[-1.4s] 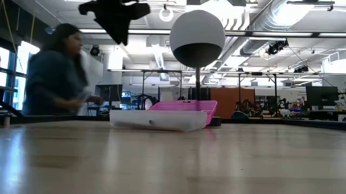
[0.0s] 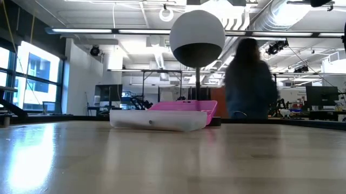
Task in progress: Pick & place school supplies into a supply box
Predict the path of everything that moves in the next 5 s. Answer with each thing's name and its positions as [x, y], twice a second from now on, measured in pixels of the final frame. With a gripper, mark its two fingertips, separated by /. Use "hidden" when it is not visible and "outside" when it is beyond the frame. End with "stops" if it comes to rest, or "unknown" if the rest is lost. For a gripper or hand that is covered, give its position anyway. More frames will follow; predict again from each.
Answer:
robot's left gripper: outside outside outside outside outside [155, 6]/outside [165, 12]/[171, 4] [164, 15]/[171, 7] [155, 25]/[159, 23] [146, 34]/[150, 33] [151, 69]/[155, 69]

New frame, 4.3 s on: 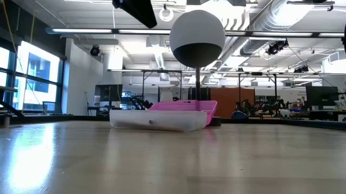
supply box with pink lid: [163, 116] [163, 116] [163, 116] [163, 116] [163, 116] [163, 116] [162, 116] [159, 116] [152, 117] [148, 118] [148, 118]
robot's left gripper: [153, 27]/[156, 24] [136, 64]/[140, 65] [157, 78]/[161, 77] [142, 87]/[147, 86] [141, 103]/[145, 102] [141, 103]/[142, 103] [152, 102]/[153, 102] [155, 105]/[155, 105] [157, 98]/[157, 98] [161, 88]/[161, 88] [151, 79]/[153, 78]
robot's right gripper: outside outside outside [236, 60]/[239, 61] [227, 94]/[229, 94] [228, 112]/[228, 112] [215, 105]/[215, 105] [211, 103]/[211, 103] [209, 102]/[209, 102] [209, 91]/[209, 92] [213, 99]/[213, 99]

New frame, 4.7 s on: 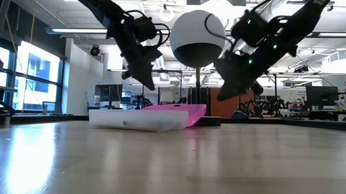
supply box with pink lid: [148, 118] [148, 118] [148, 118] [148, 118] [149, 118] [149, 116] [146, 112] [145, 111] [146, 112] [147, 114] [151, 115]
robot's left gripper: [155, 89]/[155, 89] [148, 78]/[151, 76] [133, 77]/[133, 76] [101, 88]/[101, 88] [103, 118]/[103, 118] [114, 118]/[114, 118] [111, 119]/[111, 119] [117, 117]/[117, 117] [111, 114]/[112, 113] [115, 74]/[116, 74] [117, 100]/[117, 100]
robot's right gripper: [217, 98]/[217, 98] [208, 93]/[208, 93] [217, 99]/[218, 99] [216, 104]/[216, 104] [205, 110]/[205, 110] [201, 111]/[201, 111] [198, 104]/[198, 104] [192, 86]/[192, 86] [193, 81]/[193, 81] [174, 67]/[174, 67] [161, 95]/[161, 95]

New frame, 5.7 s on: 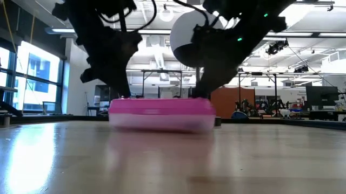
supply box with pink lid: [162, 115] [180, 115] stops
robot's left gripper: [128, 96]/[129, 96] [143, 69]/[143, 69] [144, 96]/[144, 96] [145, 96]/[146, 95] [143, 81]/[144, 80] [114, 42]/[115, 41] outside outside outside [88, 26]/[86, 25] [83, 68]/[82, 67]
robot's right gripper: [194, 102]/[194, 102] [221, 71]/[221, 71] [217, 93]/[217, 93] [219, 102]/[219, 102] [220, 95]/[220, 95] [245, 20]/[245, 20] [285, 5]/[285, 5] [293, 9]/[293, 9] [280, 28]/[280, 28] [272, 37]/[272, 37] [272, 37]/[272, 37]

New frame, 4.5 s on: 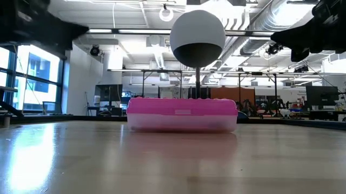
robot's left gripper: [88, 26]/[86, 25] [83, 68]/[82, 67] [81, 68]/[79, 67] stops

